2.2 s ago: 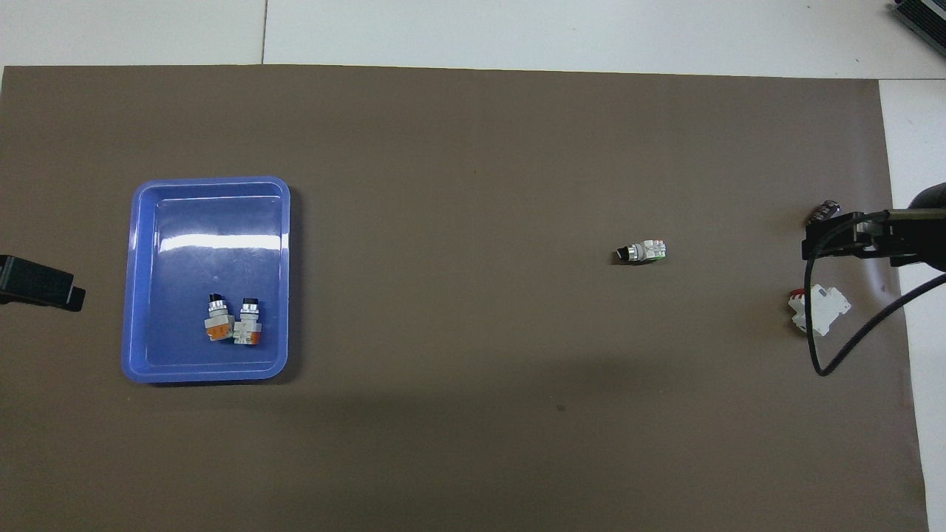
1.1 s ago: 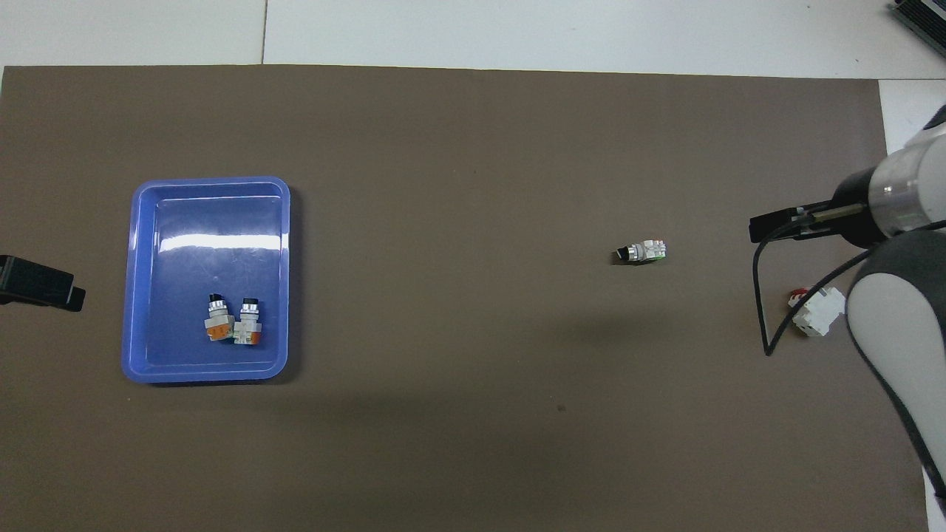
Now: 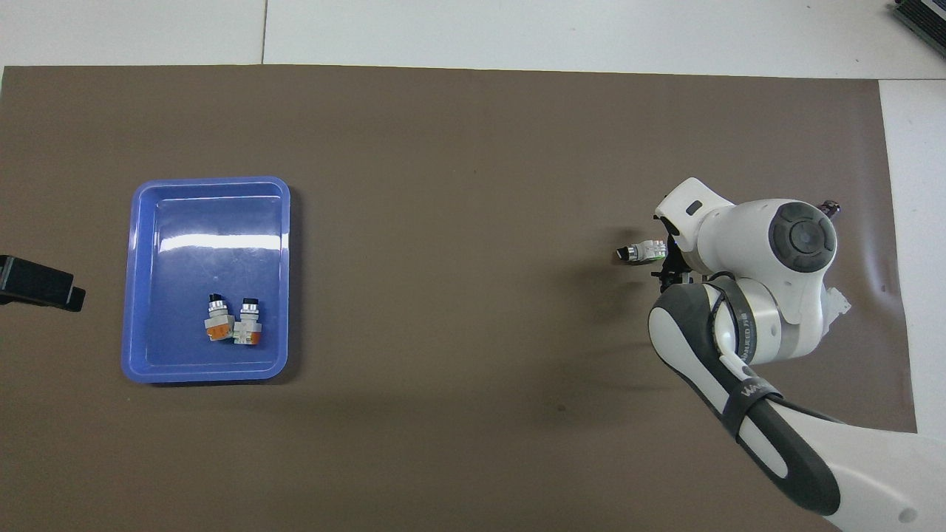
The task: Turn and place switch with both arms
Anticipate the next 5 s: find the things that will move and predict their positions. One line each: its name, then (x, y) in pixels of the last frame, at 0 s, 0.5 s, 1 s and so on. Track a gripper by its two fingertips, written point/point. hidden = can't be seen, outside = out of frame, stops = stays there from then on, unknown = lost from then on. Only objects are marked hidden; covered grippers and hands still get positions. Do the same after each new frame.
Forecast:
white and green switch with black knob: (641, 253) (641, 253) (642, 251) (610, 250) (535, 250) (465, 258) (401, 272) (367, 287) (341, 304) (334, 309) (330, 309)
robot's left gripper: (72, 299)/outside (72, 299)/outside (72, 299)/outside (72, 299)/outside (72, 299)/outside (92, 306)/(5, 300) (166, 285)/(97, 295) (260, 248)/(217, 280) (288, 280)/(261, 306) (309, 300)/(286, 323) (312, 308)/(301, 318)
robot's right gripper: (658, 217)/(656, 270) (652, 220)/(650, 270) (641, 236)/(641, 261) (606, 240)/(606, 260) (528, 245)/(527, 269) (465, 247)/(462, 273) (402, 259)/(396, 287) (347, 282)/(342, 311) (343, 288)/(338, 317) stops

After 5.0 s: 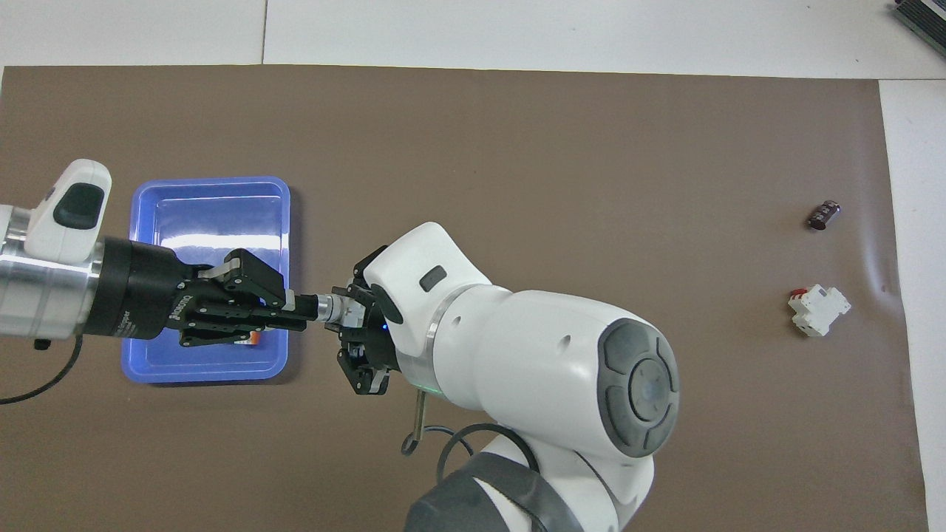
white and green switch with black knob: (330, 309) (333, 301) (332, 299) (330, 298) (327, 297) (325, 298) (320, 299) (310, 304) (262, 302) (204, 300) (179, 312)
robot's left gripper: (312, 308)/(301, 319) (313, 299)/(308, 303) (309, 299)/(305, 300) (307, 299)/(302, 298) (303, 300)/(300, 295) (297, 300)/(295, 293) (293, 301)/(291, 293) (284, 307)/(282, 299) (222, 312)/(220, 304) (173, 298)/(170, 291) (146, 315)/(143, 309)
robot's right gripper: (338, 292)/(333, 321) (342, 284)/(336, 313) (340, 282)/(333, 311) (338, 281)/(331, 310) (337, 281)/(329, 310) (332, 282)/(325, 311) (329, 282)/(321, 311) (322, 289)/(313, 318) (417, 224)/(388, 301) (568, 166)/(528, 234) (696, 133)/(640, 188)

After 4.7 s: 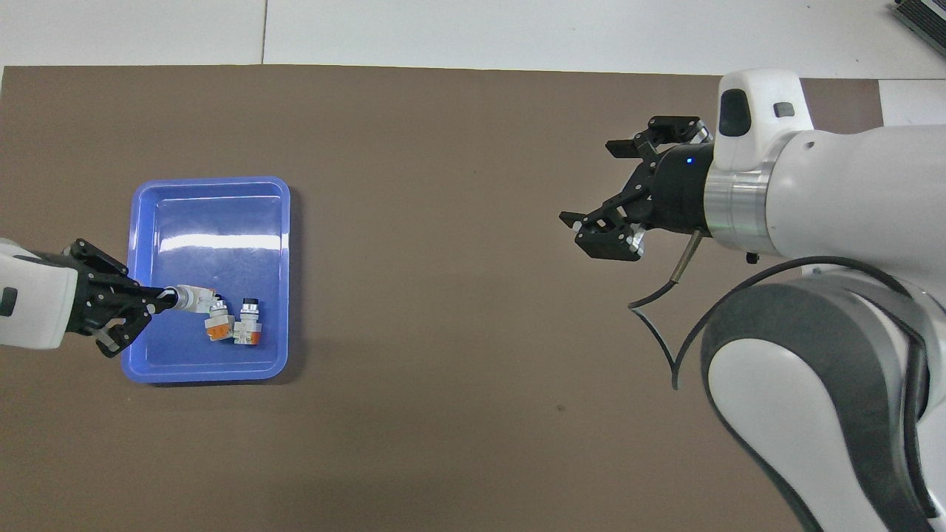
white and green switch with black knob: (186, 299) (176, 318) (170, 324) (171, 339) (180, 341) (185, 330) stops
robot's left gripper: (160, 303)/(156, 296) (153, 318)/(151, 312) (151, 309)/(150, 303) (141, 344)/(138, 339) (166, 355)/(151, 334) (146, 334)/(114, 298) (188, 300)/(131, 277) (162, 245)/(91, 223) (92, 215)/(6, 194) (63, 264)/outside (65, 263)/outside
robot's right gripper: (611, 149)/(568, 215) (742, 133)/(678, 180) (905, 177)/(823, 194) outside/(865, 237) (940, 248)/(856, 249) (937, 252)/(851, 255) stops

